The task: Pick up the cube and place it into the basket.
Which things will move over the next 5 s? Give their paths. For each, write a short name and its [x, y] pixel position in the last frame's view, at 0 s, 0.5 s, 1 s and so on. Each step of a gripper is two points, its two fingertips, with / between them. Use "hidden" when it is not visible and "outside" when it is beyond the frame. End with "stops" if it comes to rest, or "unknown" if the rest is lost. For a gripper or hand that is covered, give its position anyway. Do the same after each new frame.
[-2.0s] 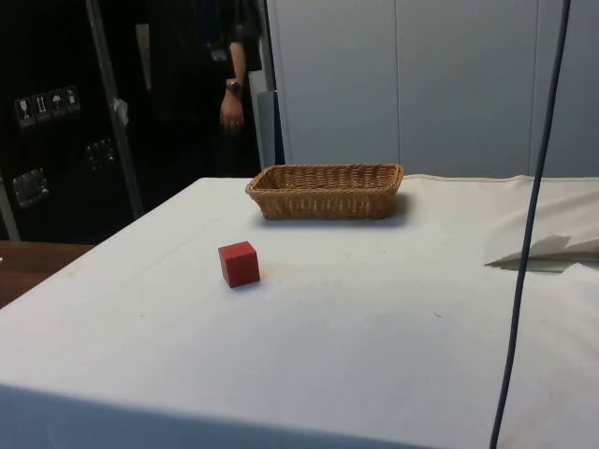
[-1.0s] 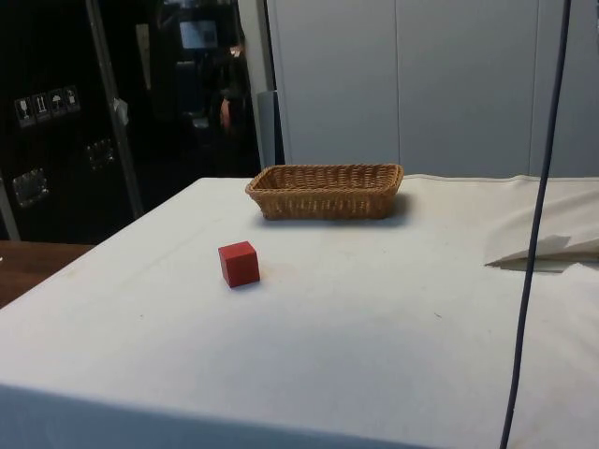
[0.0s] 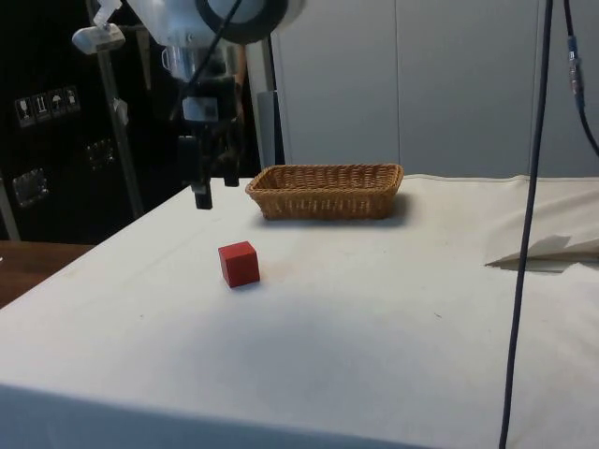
red cube: [240, 264] [240, 264] [240, 264] [240, 264] [240, 264] [240, 264] [239, 262] [239, 262] [235, 241] [234, 214] [237, 193]
black robot gripper: [204, 207]/[231, 184] [212, 222]/[230, 197] [219, 234]/[231, 209] [227, 246]/[233, 221] [238, 257]/[237, 232] [243, 273]/[237, 247] [242, 274]/[238, 259] [242, 274]/[238, 259] [239, 253]/[234, 239] [237, 225]/[233, 213] [238, 204]/[236, 193]

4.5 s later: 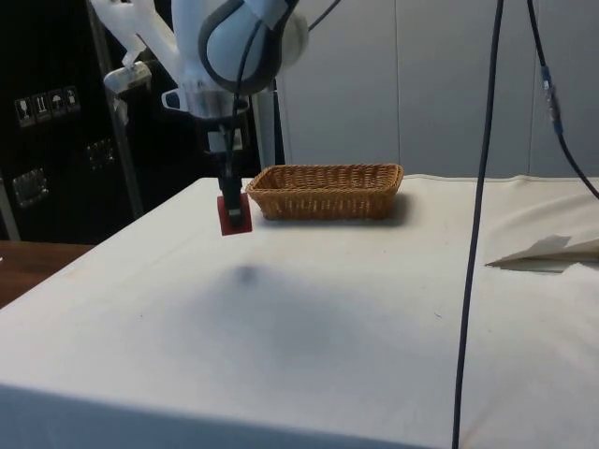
red cube: [234, 214] [237, 193] [240, 175] [249, 164] [259, 157] [274, 151] [288, 145] [302, 150] [316, 158] [324, 170] [326, 175]
black robot gripper: [237, 225]/[233, 213] [238, 204]/[236, 193] [241, 185]/[241, 175] [249, 174]/[250, 165] [259, 167]/[261, 159] [273, 159]/[276, 152] [286, 153]/[290, 146] [300, 159]/[304, 151] [314, 167]/[317, 159] [323, 180]/[326, 171] [324, 185]/[328, 175]

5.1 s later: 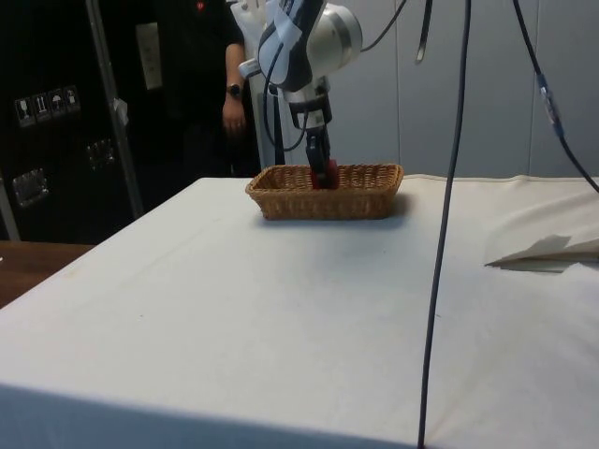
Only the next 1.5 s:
black robot gripper: [324, 185]/[328, 176] [322, 189]/[330, 169] [318, 173]/[325, 153] [313, 152]/[321, 135]

